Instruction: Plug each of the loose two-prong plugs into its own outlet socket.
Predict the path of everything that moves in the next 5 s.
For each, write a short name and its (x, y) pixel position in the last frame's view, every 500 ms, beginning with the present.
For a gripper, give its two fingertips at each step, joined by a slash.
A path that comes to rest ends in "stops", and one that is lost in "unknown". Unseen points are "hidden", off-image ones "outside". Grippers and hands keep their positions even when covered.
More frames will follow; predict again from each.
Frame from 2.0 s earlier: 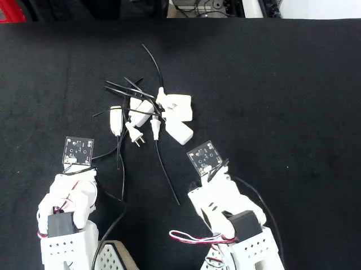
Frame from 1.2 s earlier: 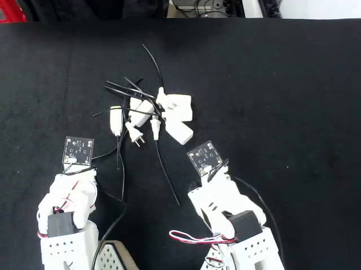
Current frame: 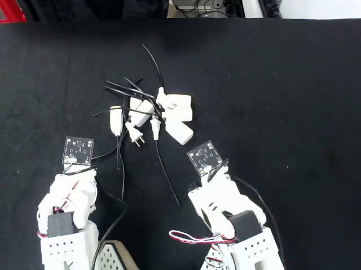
right gripper: (201, 174)/(206, 171) (201, 174)/(206, 171) (201, 174)/(206, 171) (201, 174)/(206, 171) (201, 174)/(206, 171) (203, 170)/(208, 167) (206, 153)/(212, 150) (209, 124)/(214, 121) (219, 118)/(225, 116) (221, 129)/(226, 128) (220, 130)/(226, 129)

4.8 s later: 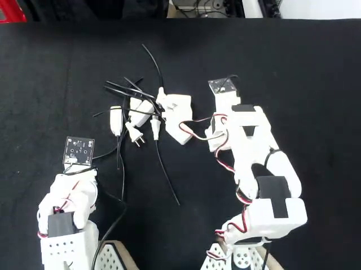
white outlet socket with black cord: (116, 120) (116, 120) (116, 120) (115, 120) (115, 120) (109, 120) (107, 131) (114, 157) (121, 180) hidden (109, 182)
white two-prong plug with black cord: (134, 133) (134, 133) (134, 133) (133, 133) (133, 133) (128, 132) stops
left gripper: (82, 164)/(77, 164) (81, 160)/(75, 160) (96, 146)/(82, 146) (112, 132)/(89, 132) (127, 118)/(96, 118) (116, 119)/(99, 119) (113, 133)/(100, 133) (118, 165)/(106, 158) (123, 192)/(113, 175) (119, 189)/(108, 172) (119, 193)/(104, 174)

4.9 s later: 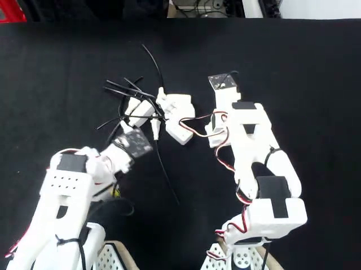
white outlet socket with black cord: (109, 182) (110, 181) (110, 181) (111, 177) (112, 173) (115, 178) (117, 182) stops
left gripper: (118, 195)/(104, 174) (123, 187)/(104, 174) (126, 179)/(104, 172) (123, 176)/(104, 168) (118, 174)/(104, 165) (122, 182)/(106, 171) (126, 191)/(108, 176) (115, 189)/(98, 177) (98, 180)/(85, 176) (89, 174)/(80, 175) (89, 173)/(80, 174)
right gripper: (220, 127)/(226, 126) (220, 127)/(226, 126) (221, 127)/(226, 126) (222, 127)/(227, 126) (222, 127)/(228, 126) (222, 127)/(228, 126) (222, 127)/(228, 126) (222, 126)/(228, 125) (183, 124)/(193, 118) (139, 129)/(151, 117) (128, 140)/(140, 126)

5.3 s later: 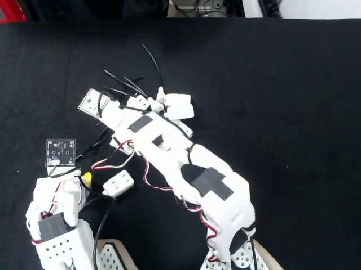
white two-prong plug with black cord: hidden hidden hidden (119, 128) (117, 129) hidden hidden hidden hidden hidden (113, 63)
white outlet socket with black cord: (180, 112) (180, 112) (180, 112) (179, 112) (175, 113) (171, 114) (169, 114) hidden hidden hidden hidden
right gripper: (125, 142)/(138, 128) (120, 136)/(132, 123) (124, 129)/(138, 116) (117, 127)/(127, 116) (113, 130)/(120, 123) (110, 129)/(116, 123) (107, 122)/(114, 116) (115, 89)/(122, 84) (115, 54)/(124, 48) (106, 53)/(116, 42) (105, 78)/(115, 65)

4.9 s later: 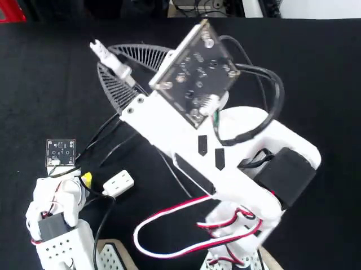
white two-prong plug with black cord: (113, 63) hidden hidden hidden hidden hidden hidden hidden (135, 167) (129, 172) (126, 176)
left gripper: (89, 173)/(80, 174) (86, 170)/(76, 173) (74, 155)/(53, 164) (67, 157)/(46, 167) (66, 157)/(45, 167) (74, 153)/(51, 163) (78, 144)/(52, 155) (81, 135)/(51, 147) (81, 132)/(49, 144) (69, 153)/(45, 162) (60, 170)/(43, 177)
right gripper: (99, 63)/(109, 48) (127, 132)/(134, 124) (134, 168)/(139, 161) (131, 176)/(137, 169) (131, 181)/(136, 175) (135, 179)/(140, 173) (133, 175)/(139, 167) (130, 170)/(136, 162) (127, 167)/(133, 159) (124, 174)/(130, 167) (122, 180)/(128, 173)

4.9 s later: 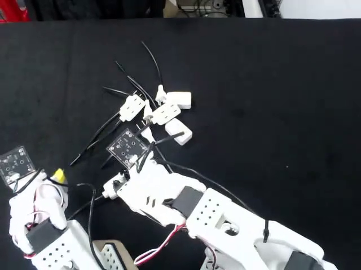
white outlet socket with black cord: (118, 185) (118, 185) (118, 185) (118, 185) (118, 185) (118, 186) (117, 188) (116, 189) (116, 190) (115, 193) (115, 197)
white two-prong plug with black cord: (125, 177) (130, 174) (131, 170) (131, 168) (131, 166) (131, 166) (129, 170) (129, 172) (127, 175) (124, 180) hidden
left gripper: (60, 169)/(42, 177) (59, 173)/(46, 179) stops
right gripper: (121, 180)/(127, 173) (125, 178)/(131, 171) (127, 173)/(134, 168) (126, 171)/(134, 165) (126, 169)/(134, 163) (125, 170)/(133, 164) (124, 174)/(132, 168) (124, 176)/(131, 170) (123, 178)/(130, 172) (120, 182)/(127, 176) (120, 185)/(128, 180)

